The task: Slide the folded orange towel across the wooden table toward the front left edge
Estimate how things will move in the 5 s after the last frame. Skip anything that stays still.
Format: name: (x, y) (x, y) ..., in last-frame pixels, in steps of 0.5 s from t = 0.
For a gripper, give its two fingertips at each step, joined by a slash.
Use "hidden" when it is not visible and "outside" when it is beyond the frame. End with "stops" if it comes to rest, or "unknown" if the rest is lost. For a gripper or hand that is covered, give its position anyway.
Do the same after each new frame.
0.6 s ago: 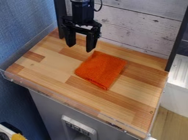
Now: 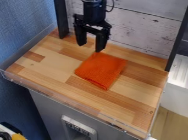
folded orange towel: (101, 70) (101, 70) (101, 70) (101, 70) (100, 70) (98, 70) (88, 76) (84, 79) stops
black robot gripper: (82, 45)/(98, 52) (87, 53)/(99, 58) (92, 60)/(100, 64) (97, 67)/(101, 69) (97, 71)/(100, 72) (95, 73)/(98, 75) (86, 80)/(89, 81) (74, 76)/(84, 79) (61, 61)/(78, 66) (48, 46)/(66, 51) (42, 41)/(59, 46)

